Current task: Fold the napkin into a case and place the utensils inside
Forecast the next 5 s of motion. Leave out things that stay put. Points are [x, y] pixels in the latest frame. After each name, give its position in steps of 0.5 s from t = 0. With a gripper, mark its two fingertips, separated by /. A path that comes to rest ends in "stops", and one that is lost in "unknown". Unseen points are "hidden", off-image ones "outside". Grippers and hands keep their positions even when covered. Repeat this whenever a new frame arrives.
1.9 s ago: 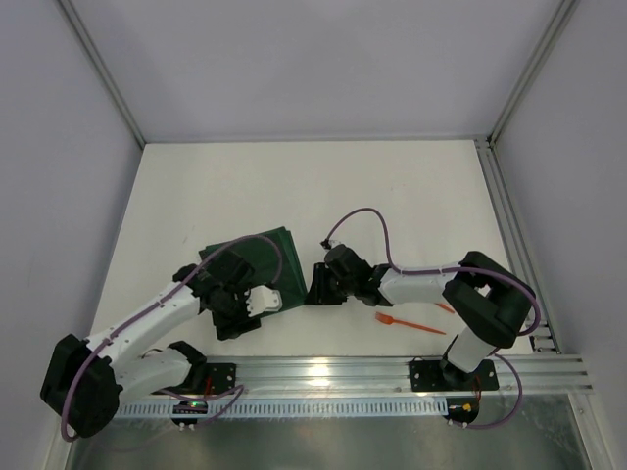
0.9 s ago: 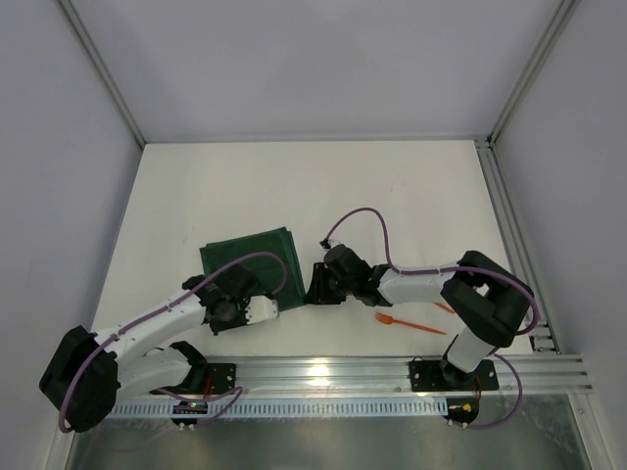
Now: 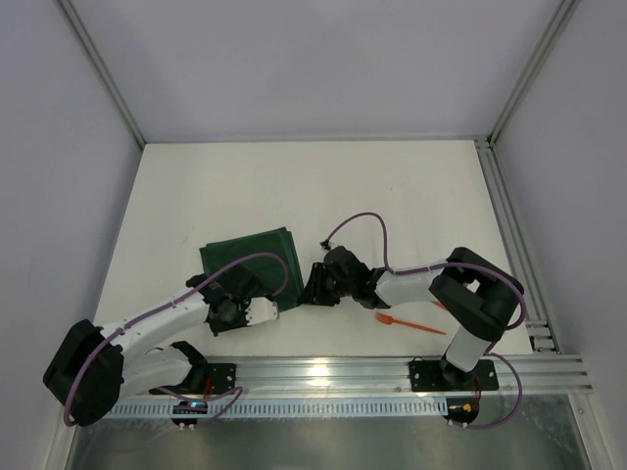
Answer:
robot's left gripper: [222, 324]/[223, 327] [222, 318]/[224, 330] [251, 291]/[257, 316] [264, 289]/[270, 317] [266, 288]/[271, 308] [250, 292]/[253, 304] [249, 302]/[249, 302] stops
robot's right gripper: [299, 301]/[304, 301] [302, 301]/[303, 301] [297, 296]/[298, 296] [290, 291]/[290, 291] [294, 291]/[294, 291] [295, 293]/[295, 293] [295, 295]/[305, 301] [290, 293]/[302, 302] [295, 294]/[304, 305] [291, 285]/[301, 299] [287, 290]/[293, 299]

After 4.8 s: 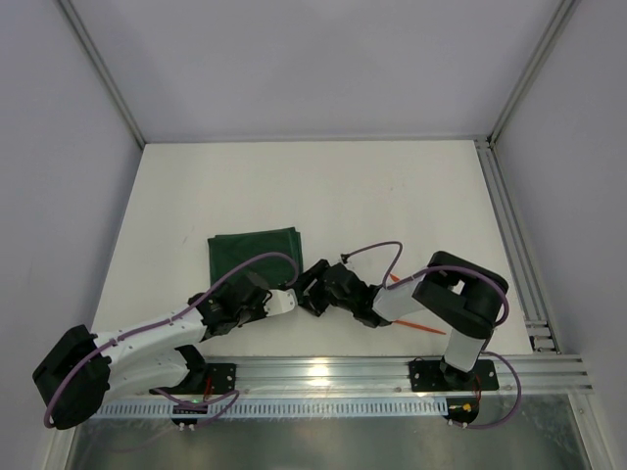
dark green napkin: [255, 270] [254, 271] [253, 271] [252, 271] [253, 271] [257, 270] [259, 270] [278, 267] [328, 262] [377, 257] [400, 262]
robot's left gripper: [250, 303]/[250, 303] [250, 303]/[250, 303] [252, 294]/[257, 312] [259, 286]/[265, 306] [238, 288]/[242, 298] [224, 294]/[226, 299] [225, 300]/[225, 300] [230, 296]/[230, 296] [256, 271]/[256, 271] [335, 260]/[335, 260] [389, 270]/[389, 270]
robot's right gripper: [285, 284]/[294, 299] [289, 296]/[290, 297] [282, 292]/[282, 292] [280, 289]/[280, 289] [284, 292]/[284, 292] [288, 295]/[288, 295] [289, 295]/[289, 295] [295, 273]/[295, 273] [323, 233]/[323, 233] [404, 224]/[404, 224] [450, 225]/[450, 225]

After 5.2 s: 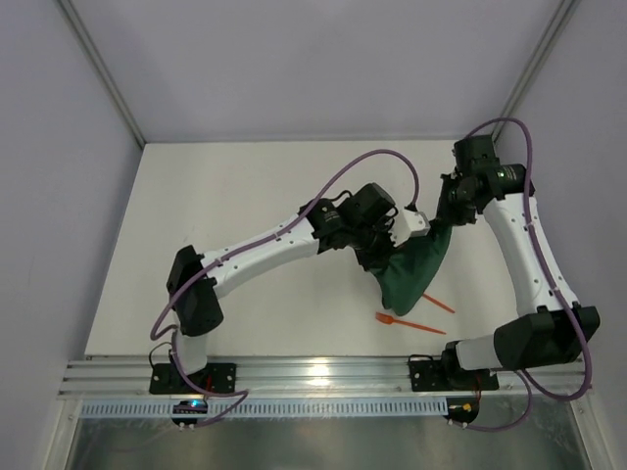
dark green napkin: [407, 264] [363, 244] [330, 238] [311, 236] [302, 235] stops
robot's left gripper: [385, 266]/[385, 266] [327, 243]/[327, 243] [286, 251]/[286, 251] [274, 256]/[274, 256] [260, 252]/[265, 252] [248, 251]/[258, 252] [242, 260]/[250, 262] [250, 266]/[257, 268] [254, 268]/[254, 268] [251, 263]/[251, 263] [248, 261]/[248, 261]
robot's right gripper: [440, 224]/[440, 224] [368, 193]/[368, 193] [316, 204]/[316, 204] [287, 195]/[295, 196] [301, 198]/[323, 200] [339, 273]/[343, 272] [332, 279]/[335, 279] [329, 280]/[335, 279] [330, 279]/[334, 279] stops

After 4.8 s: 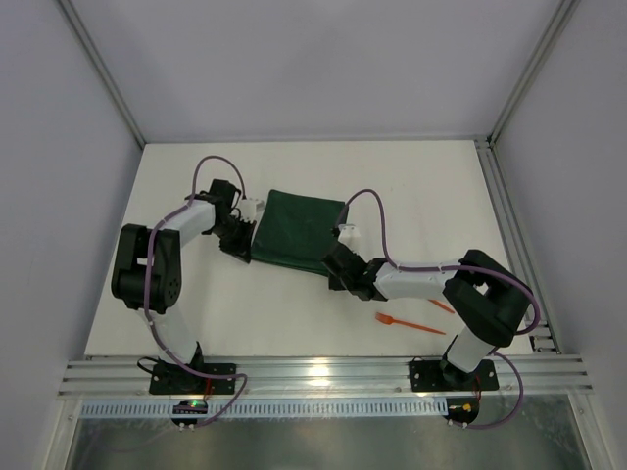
dark green napkin: [298, 233] [297, 233] [297, 232] [297, 232] [298, 236] [308, 266] [313, 284] stops
robot's left gripper: [249, 261]/[249, 261] [248, 262]/[248, 262] [246, 261]/[246, 261] [246, 261]/[247, 261] [235, 252]/[242, 255] [244, 254]/[251, 257] [273, 286]/[272, 305] [281, 330]/[268, 346] [302, 323]/[289, 339] [299, 324]/[295, 329] [292, 324]/[292, 324]
robot's right gripper: [335, 276]/[335, 276] [334, 276]/[334, 276] [342, 279]/[347, 278] [301, 241]/[303, 240] [284, 255]/[284, 255] [306, 290]/[306, 290] [322, 282]/[324, 282] [363, 280]/[370, 280] [365, 295]/[374, 295] [363, 296]/[370, 297] [364, 298]/[376, 299]

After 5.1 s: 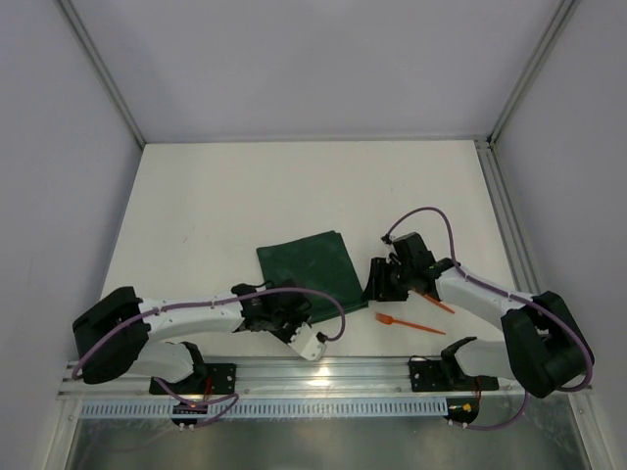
robot's left gripper: [291, 323]/[291, 323] [289, 315]/[289, 315] [291, 308]/[291, 308] [283, 316]/[283, 316] [281, 316]/[280, 318] [301, 301]/[294, 328] [334, 296]/[336, 329] [340, 298]/[345, 330] [340, 301]/[342, 317] [337, 309]/[337, 309] [329, 305]/[329, 305]
robot's right gripper: [363, 298]/[377, 299] [353, 297]/[364, 299] [362, 302]/[373, 304] [353, 298]/[360, 300] [351, 302]/[353, 302] [354, 304]/[354, 304] [352, 305]/[352, 305] [348, 304]/[348, 304] [347, 304]/[347, 304] [348, 308]/[349, 309] [349, 281]/[362, 285]

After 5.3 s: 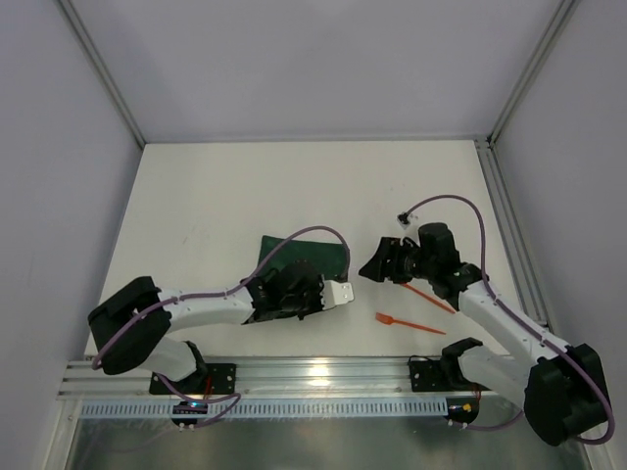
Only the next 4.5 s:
robot's left gripper: [324, 303]/[324, 303] [322, 306]/[322, 306] [321, 309]/[321, 309] [321, 309]/[321, 309] [321, 309]/[321, 309] [321, 308]/[321, 309] [315, 304]/[318, 320] [310, 299]/[312, 309] [291, 302]/[293, 316] [293, 304]/[295, 316]
robot's right gripper: [360, 272]/[376, 272] [352, 298]/[364, 276] [340, 314]/[349, 290] [328, 317]/[336, 292] [324, 313]/[329, 298] [323, 307]/[324, 303] [319, 300]/[319, 300] [322, 296]/[322, 296] stops

